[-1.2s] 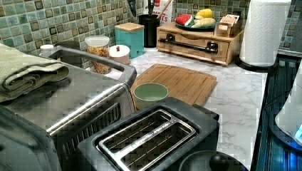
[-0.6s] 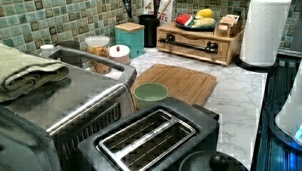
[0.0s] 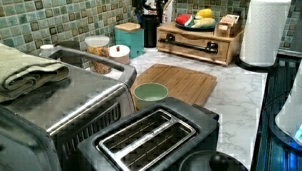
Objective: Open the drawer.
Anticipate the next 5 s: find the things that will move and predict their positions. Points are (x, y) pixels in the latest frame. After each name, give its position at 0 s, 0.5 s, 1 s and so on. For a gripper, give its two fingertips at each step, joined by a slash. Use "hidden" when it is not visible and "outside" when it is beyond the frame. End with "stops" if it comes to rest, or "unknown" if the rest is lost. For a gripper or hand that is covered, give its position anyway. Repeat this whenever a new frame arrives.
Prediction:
wooden drawer with black handle: (200, 40) (200, 40) (200, 40) (200, 40) (200, 40) (200, 40) (200, 40) (200, 40) (200, 40) (192, 45) (183, 51)
black robot gripper: (141, 26)/(161, 22) (157, 33)/(171, 28) (168, 37)/(181, 30) (171, 40)/(184, 33) (170, 44)/(183, 37) (173, 51)/(184, 43) (175, 55)/(187, 48) (173, 57)/(185, 50) (172, 59)/(184, 53) (161, 67)/(174, 60) (150, 74)/(164, 68)

